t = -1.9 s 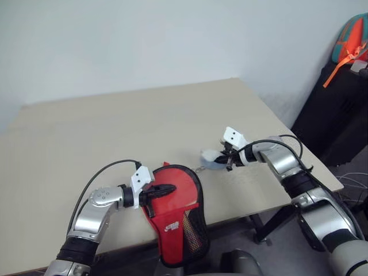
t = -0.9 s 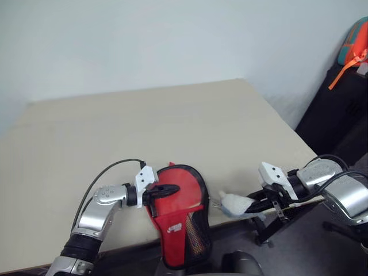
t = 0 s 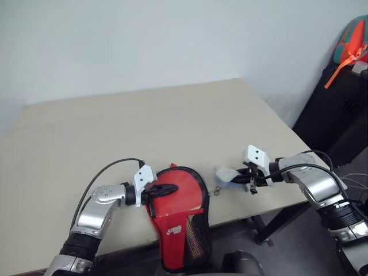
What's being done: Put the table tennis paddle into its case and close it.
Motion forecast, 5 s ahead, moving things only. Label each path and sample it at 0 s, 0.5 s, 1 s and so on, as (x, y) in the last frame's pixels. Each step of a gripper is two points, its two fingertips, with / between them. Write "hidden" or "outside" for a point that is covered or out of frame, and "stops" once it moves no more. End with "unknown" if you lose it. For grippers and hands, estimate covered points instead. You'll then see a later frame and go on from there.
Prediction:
blue and white plush keychain: (229, 179) (237, 212) (239, 222) (240, 231) (243, 240) (235, 215) (234, 194) (235, 192) (235, 191) (236, 193) (239, 202)
right gripper: (231, 175)/(231, 181) (241, 207)/(244, 218) (245, 218)/(248, 230) (247, 227)/(251, 239) (250, 235)/(255, 249) (240, 208)/(243, 219) (239, 185)/(240, 198) (236, 178)/(241, 203) (222, 176)/(225, 199) (224, 184)/(224, 203) (230, 193)/(229, 209)

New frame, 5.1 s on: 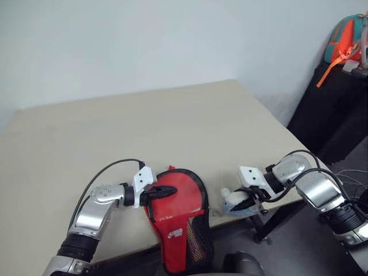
red and black paddle case: (181, 220) (181, 220) (183, 221) (181, 221) (184, 226) (189, 234) (189, 234) (187, 233) (181, 234) stops
blue and white plush keychain: (239, 204) (241, 217) (244, 225) (244, 216) (249, 219) (259, 243) hidden hidden hidden (216, 241) (226, 233)
left gripper: (177, 189)/(177, 191) (178, 189)/(177, 191) (179, 190)/(178, 192) (177, 190)/(176, 193) (176, 191)/(175, 194) (176, 193)/(176, 195) (175, 193)/(175, 195) (173, 192)/(173, 194) (153, 171)/(164, 186) (136, 174)/(153, 186) (137, 174)/(154, 187)
right gripper: (231, 194)/(230, 210) (233, 208)/(234, 226) (236, 217)/(239, 236) (238, 209)/(243, 225) (244, 212)/(251, 229) (254, 236)/(265, 256) (248, 224)/(265, 247) (236, 197)/(263, 223) (223, 160)/(221, 183) (202, 166)/(195, 186) (193, 178)/(189, 190)

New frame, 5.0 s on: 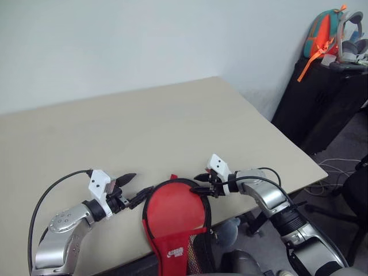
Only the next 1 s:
red and black paddle case: (181, 234) (180, 233) (183, 181)
blue and white plush keychain: (226, 233) (219, 237) (220, 210)
right gripper: (193, 178)/(189, 190) (191, 181)/(190, 184) (201, 148)/(201, 151)

